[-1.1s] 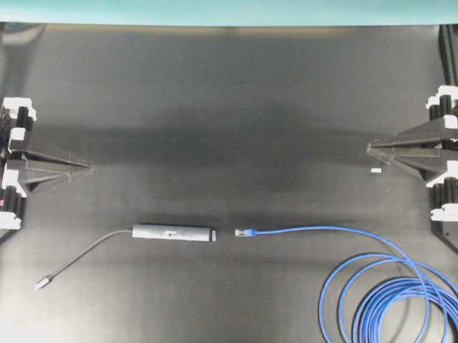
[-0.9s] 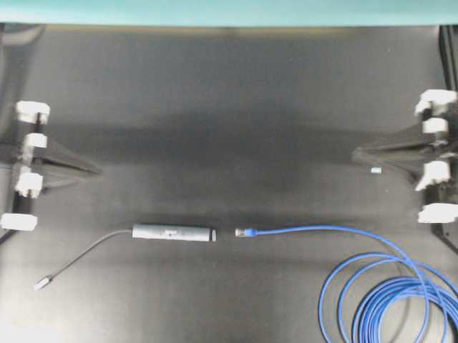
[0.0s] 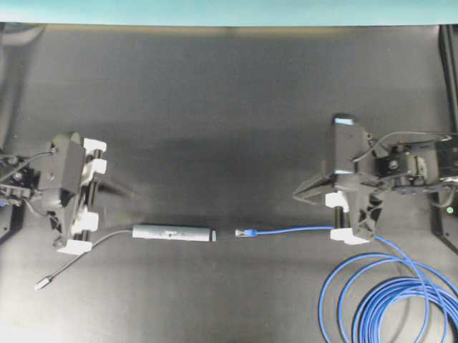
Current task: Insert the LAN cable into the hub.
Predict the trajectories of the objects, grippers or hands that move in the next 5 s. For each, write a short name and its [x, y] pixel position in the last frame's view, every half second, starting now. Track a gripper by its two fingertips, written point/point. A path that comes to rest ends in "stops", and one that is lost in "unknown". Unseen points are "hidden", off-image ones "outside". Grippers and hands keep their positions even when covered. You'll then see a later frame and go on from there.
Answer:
silver USB hub: [172, 232] [172, 232] [172, 232] [171, 231] [170, 226] [168, 221] [163, 222] [163, 223] [163, 226] [167, 226] [172, 225]
blue LAN cable plug: [246, 233] [246, 233] [246, 233] [246, 233] [246, 233] [246, 233] [246, 233] [246, 233] [244, 235] [237, 233] [228, 230]
robot's left gripper: [155, 193]/[152, 215] [159, 193]/[153, 234] [172, 208]/[166, 246] [177, 215]/[173, 251] [179, 228]/[176, 244] [179, 209]/[178, 225] [176, 211]/[175, 228] [176, 211]/[174, 228] [175, 212]/[174, 229] [185, 215]/[183, 233] [187, 215]/[185, 233]
robot's right gripper: [291, 195]/[291, 188] [291, 206]/[291, 199] [291, 207]/[291, 200] [291, 207]/[291, 200] [288, 208]/[289, 201] [271, 238]/[273, 200] [253, 246]/[253, 209] [248, 247]/[247, 212] [244, 240]/[244, 228] [233, 238]/[232, 226] [226, 235]/[226, 223]

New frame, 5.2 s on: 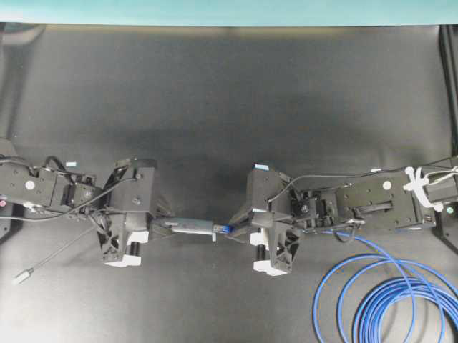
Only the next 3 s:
silver USB hub: [174, 224] [172, 222] [175, 223] [175, 224] [177, 224] [181, 226] [183, 227]
robot's left gripper: [186, 214]/[184, 232] [185, 212]/[183, 230] [188, 213]/[186, 231] [190, 214]/[188, 231] [193, 215]/[191, 232] [199, 216]/[197, 234] [203, 215]/[201, 232]

